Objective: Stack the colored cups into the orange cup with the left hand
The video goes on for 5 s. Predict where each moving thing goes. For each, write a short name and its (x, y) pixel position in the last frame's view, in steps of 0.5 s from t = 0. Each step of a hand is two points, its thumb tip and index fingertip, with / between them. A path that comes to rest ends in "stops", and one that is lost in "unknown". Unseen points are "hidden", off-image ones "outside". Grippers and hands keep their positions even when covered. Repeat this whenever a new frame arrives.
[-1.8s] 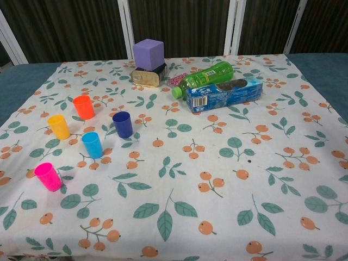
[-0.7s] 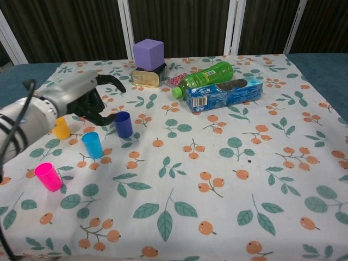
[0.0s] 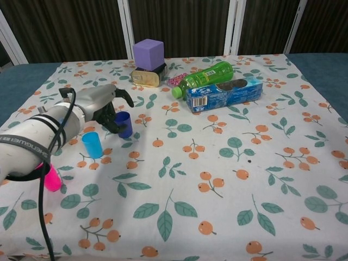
dark blue cup: (123, 125) (121, 124) (95, 82) (77, 92) (82, 103) (82, 107) stops
yellow cup: hidden hidden (59, 127) (59, 127) (59, 127) (59, 127) (59, 127) (58, 126) (67, 111) (82, 86) (76, 95)
black and silver robot hand: (126, 126)/(133, 107) (122, 127)/(126, 114) (96, 83)/(99, 70) (78, 94)/(81, 81) (81, 99)/(85, 77) (69, 115)/(77, 90) (60, 128)/(69, 106) (58, 131)/(65, 118) (67, 115)/(72, 103) (83, 91)/(87, 78) (77, 99)/(81, 88)

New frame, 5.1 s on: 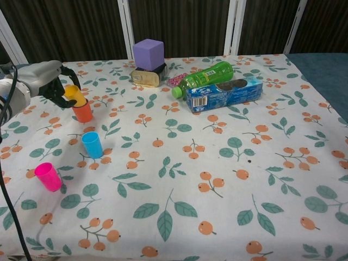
yellow cup: (75, 97) (82, 108) stops
light blue cup: (92, 145) (92, 145) (92, 145) (92, 145) (93, 144) (82, 97) (73, 88) (77, 95) (81, 105) stops
black and silver robot hand: (76, 101)/(79, 90) (86, 102)/(92, 65) (87, 153)/(105, 113) (90, 150)/(102, 131) (93, 147)/(99, 135) (83, 101)/(87, 88) (74, 90)/(77, 78) (78, 98)/(81, 86) (79, 101)/(83, 69) (50, 148)/(67, 100) (36, 185)/(59, 139)

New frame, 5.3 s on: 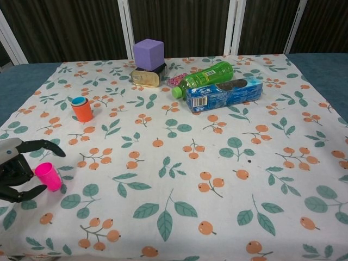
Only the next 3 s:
pink cup: (48, 177) (49, 173) (52, 147) (66, 83) (76, 89) (79, 100) (82, 107)
black and silver robot hand: (46, 187)/(65, 156) (47, 180)/(58, 164) (52, 152)/(60, 138) (68, 87)/(71, 75) (78, 92)/(80, 80) (78, 98)/(78, 75) (76, 98)/(73, 59)

